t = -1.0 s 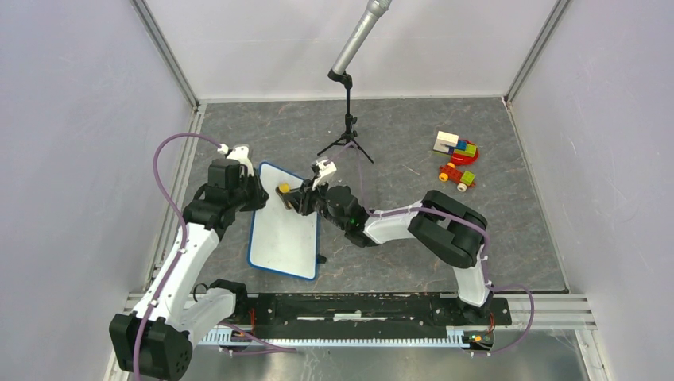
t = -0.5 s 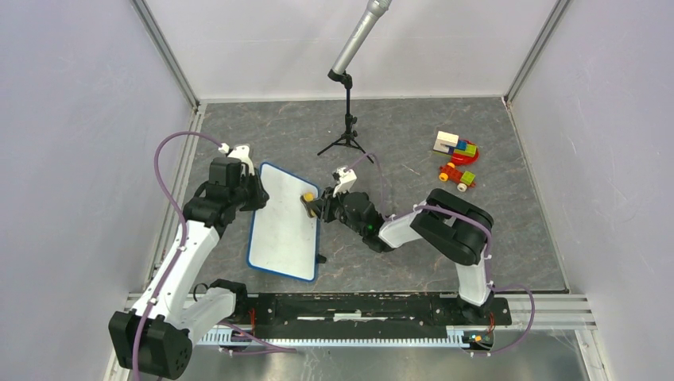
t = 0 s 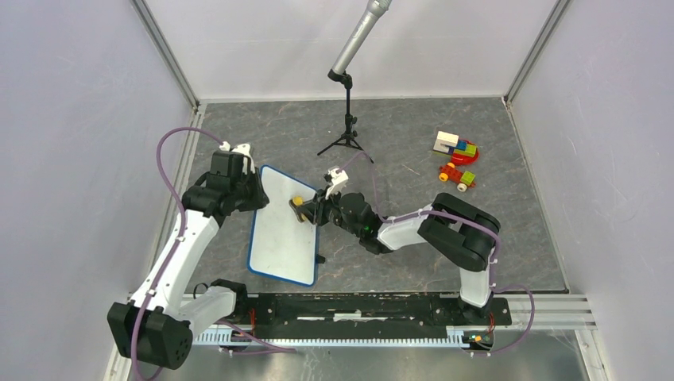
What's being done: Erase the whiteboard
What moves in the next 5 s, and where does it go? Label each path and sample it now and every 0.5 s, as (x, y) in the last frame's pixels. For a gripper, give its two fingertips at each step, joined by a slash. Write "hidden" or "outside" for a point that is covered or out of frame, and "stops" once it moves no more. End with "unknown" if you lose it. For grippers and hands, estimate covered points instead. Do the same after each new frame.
yellow bone-shaped eraser: (300, 208) (314, 209) (299, 198) (307, 201) (310, 206) (294, 225) (295, 264) (268, 265) (301, 267) (341, 232) hidden
robot's left gripper: (261, 201)/(267, 200) (262, 200)/(268, 199) (263, 200)/(269, 199) (263, 199)/(268, 199) (263, 199)/(269, 198) (262, 200)/(267, 199) (261, 200)/(267, 199) (260, 200)/(266, 200) (260, 201)/(266, 200) (255, 203)/(269, 201) (247, 189)/(273, 185)
robot's right gripper: (300, 204)/(303, 203) (314, 207)/(317, 206) (300, 194)/(303, 192) (307, 199)/(310, 198) (310, 204)/(313, 203) (283, 226)/(286, 223) (291, 267)/(292, 262) (266, 267)/(267, 262) (296, 267)/(298, 262) (338, 232)/(341, 228) (408, 225)/(411, 223)

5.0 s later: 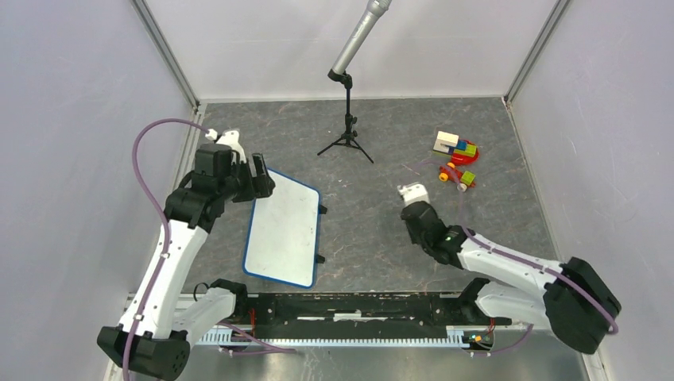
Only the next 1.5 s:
robot's left gripper: (247, 187)/(274, 183) (268, 148)/(291, 152) (268, 128)/(289, 140) (223, 123)/(249, 154)
robot's right gripper: (414, 225)/(418, 224) (431, 232)/(450, 230) (429, 186)/(463, 181) (507, 146)/(553, 147)

